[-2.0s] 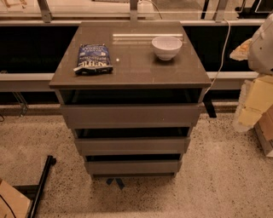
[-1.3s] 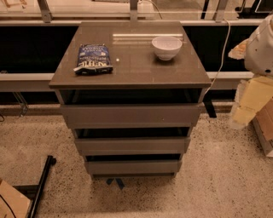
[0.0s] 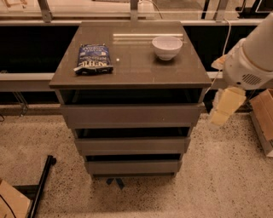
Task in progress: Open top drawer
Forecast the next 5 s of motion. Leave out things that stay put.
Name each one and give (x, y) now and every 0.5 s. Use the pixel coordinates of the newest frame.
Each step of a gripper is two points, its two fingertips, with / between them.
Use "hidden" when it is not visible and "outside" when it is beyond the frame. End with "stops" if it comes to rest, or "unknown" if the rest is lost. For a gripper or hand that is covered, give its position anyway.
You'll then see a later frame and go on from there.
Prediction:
robot gripper with yellow fingers: (212, 65)/(213, 126) (201, 71)/(200, 126) (195, 79)/(193, 131) (192, 87)/(190, 138) (187, 93)/(184, 140) (181, 98)/(176, 140) (177, 99)/(172, 139) (179, 93)/(171, 132) (179, 94)/(171, 128) (179, 96)/(170, 125) (178, 99)/(169, 121)

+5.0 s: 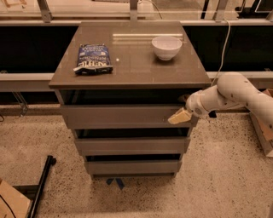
grey drawer: (131, 111) (131, 113) (131, 113) (131, 114) (131, 115) (131, 115) (131, 116) (131, 118) (131, 119) stops
robot gripper with yellow fingers: (178, 99)/(169, 121) (176, 103)/(171, 118) (175, 105)/(171, 116) (175, 105)/(171, 118) (175, 106)/(168, 125) (179, 106)/(172, 136) (179, 107)/(172, 138) (178, 111)/(173, 137) (177, 115)/(174, 137) (177, 112)/(174, 143) (178, 111)/(175, 145)

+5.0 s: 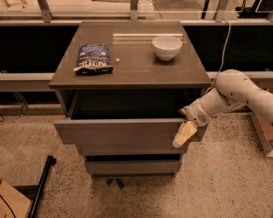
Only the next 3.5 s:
grey drawer: (131, 120) (131, 121) (131, 122) (131, 123) (131, 123) (131, 126) (132, 129) (132, 132)
robot gripper with yellow fingers: (178, 111)/(175, 145) (177, 116)/(174, 142) (175, 121)/(173, 140) (174, 122)/(174, 142) (175, 117)/(176, 148) (174, 127)/(181, 157) (176, 132)/(184, 162) (179, 138)/(188, 165)

